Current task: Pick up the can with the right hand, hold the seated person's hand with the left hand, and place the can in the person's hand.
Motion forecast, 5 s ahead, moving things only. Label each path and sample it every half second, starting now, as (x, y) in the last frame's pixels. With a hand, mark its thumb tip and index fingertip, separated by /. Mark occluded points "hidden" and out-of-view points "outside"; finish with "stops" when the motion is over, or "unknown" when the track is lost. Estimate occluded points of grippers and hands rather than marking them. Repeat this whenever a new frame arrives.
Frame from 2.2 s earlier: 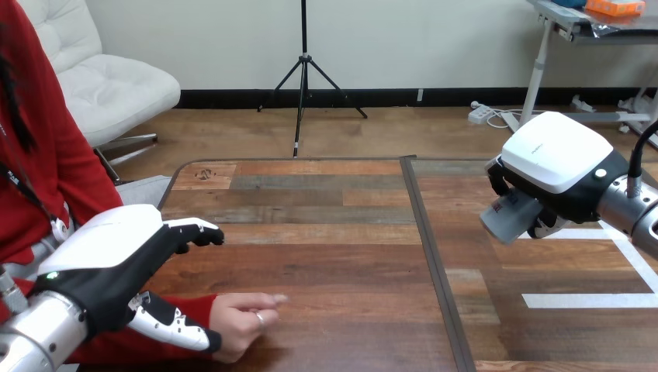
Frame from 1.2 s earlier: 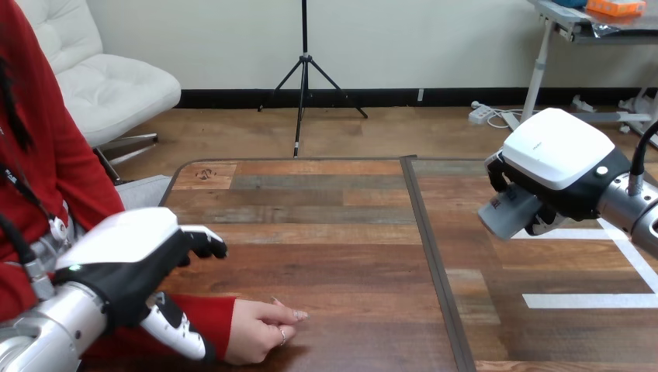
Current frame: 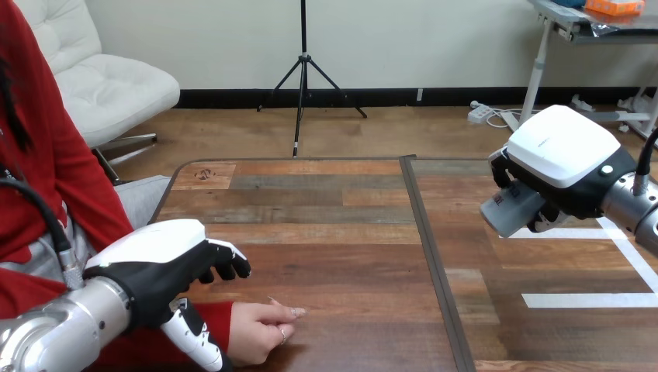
left robot hand: (228, 369)/(249, 273) (214, 370)/(234, 280) (200, 370)/(220, 287) (188, 370)/(208, 292) (189, 370)/(210, 295) (192, 370)/(215, 296) (191, 370)/(212, 294) (190, 370)/(205, 293) (189, 370)/(198, 292) (193, 370)/(200, 290) (197, 368)/(201, 288)

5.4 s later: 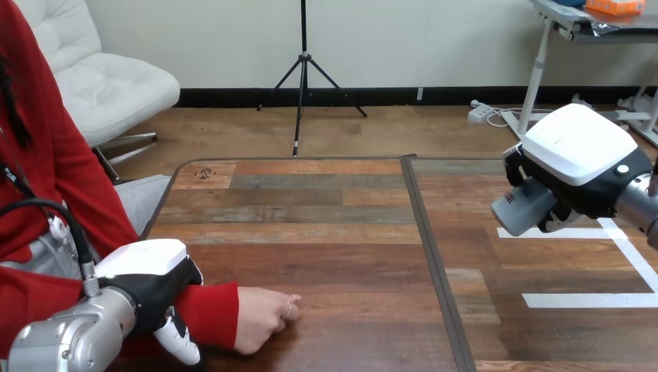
silver and red drink can: (528, 203) (528, 203) (528, 203) (525, 206) (517, 214) (502, 215) (487, 218) (473, 222) (456, 223) (433, 219) (399, 220)
left robot hand: (200, 367)/(202, 287) (203, 361)/(204, 284) (210, 353)/(207, 280) (219, 342)/(212, 272) (229, 330)/(219, 259) (241, 319)/(226, 250) (248, 311)/(232, 242) (256, 303)/(238, 235) (264, 294)/(245, 227) (272, 286)/(253, 219) (279, 281)/(258, 213)
right robot hand: (542, 227)/(516, 185) (542, 228)/(516, 186) (541, 228)/(516, 186) (538, 231)/(513, 189) (532, 238)/(505, 196) (515, 240)/(489, 198) (501, 244)/(475, 202) (487, 248)/(461, 205) (470, 247)/(443, 206) (447, 242)/(419, 202) (415, 242)/(387, 202)
human hand: (288, 297)/(300, 298) (289, 293)/(301, 295) (293, 286)/(305, 287) (304, 276)/(317, 281) (322, 264)/(337, 284) (330, 250)/(355, 277) (335, 242)/(361, 270) (340, 234)/(367, 263) (344, 227)/(373, 258) (347, 220)/(380, 257) (344, 211)/(393, 258)

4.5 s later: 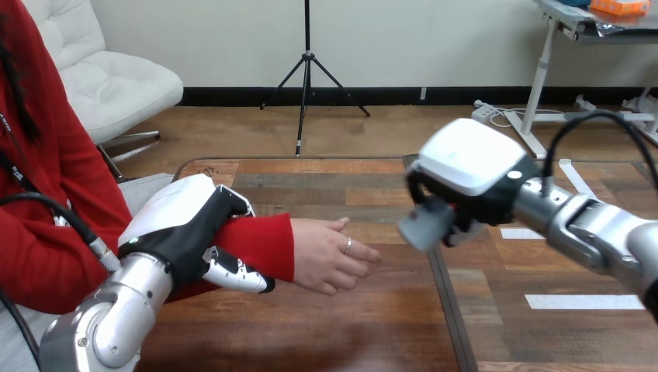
silver and red drink can: (433, 219) (399, 220) (368, 221) (357, 218) (354, 219) (353, 217) (353, 215) (353, 209) (355, 202) (359, 198) (366, 198)
left robot hand: (272, 286)/(253, 219) (279, 281)/(258, 213) (283, 274)/(261, 208) (285, 265)/(262, 199) (286, 260)/(261, 194) (286, 256)/(260, 191) (285, 254)/(258, 188) (286, 247)/(258, 182) (289, 236)/(260, 170) (289, 229)/(263, 161) (295, 220)/(278, 152)
right robot hand: (447, 242)/(419, 202) (415, 242)/(387, 202) (388, 242)/(357, 202) (375, 239)/(342, 199) (372, 241)/(339, 200) (369, 241)/(337, 199) (367, 239)/(336, 196) (367, 234)/(337, 191) (369, 228)/(338, 183) (370, 230)/(334, 176) (367, 254)/(330, 169)
human hand: (347, 220)/(380, 257) (344, 211)/(393, 258) (337, 211)/(392, 260) (338, 209)/(375, 250) (337, 207)/(369, 248) (336, 205)/(368, 246) (336, 203)/(366, 244) (337, 198)/(366, 239) (339, 189)/(368, 231) (341, 185)/(369, 230) (352, 180)/(375, 225)

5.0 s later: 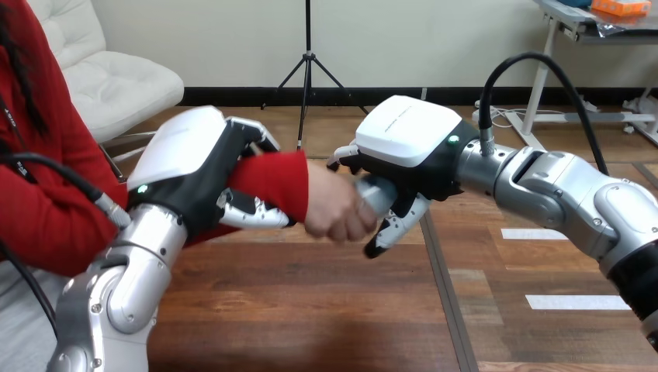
silver and red drink can: (366, 198) (368, 195) (368, 205) (356, 222) (331, 247) (273, 219) (219, 203) (205, 197) (201, 193) (202, 195) (206, 196)
left robot hand: (295, 220)/(278, 152) (308, 209)/(292, 136) (319, 209)/(302, 134) (333, 214)/(312, 134) (341, 224)/(325, 137) (353, 233)/(338, 150) (360, 223)/(339, 152) (334, 192)/(331, 151) (301, 157)/(322, 150) (280, 180)/(315, 184) (273, 225)/(327, 222)
right robot hand: (367, 254)/(330, 169) (356, 259)/(327, 162) (358, 265)/(329, 166) (360, 267)/(329, 173) (362, 266)/(328, 181) (362, 264)/(328, 179) (361, 257)/(329, 171) (376, 222)/(348, 143) (394, 181)/(372, 109) (444, 187)/(404, 125) (454, 244)/(401, 213)
human hand: (352, 180)/(375, 225) (355, 173)/(384, 215) (357, 179)/(386, 221) (350, 197)/(377, 235) (329, 226)/(359, 257) (266, 218)/(289, 248) (209, 209)/(238, 223) (192, 205)/(226, 215) (186, 201)/(223, 213) (183, 201)/(223, 213) (187, 199)/(227, 210)

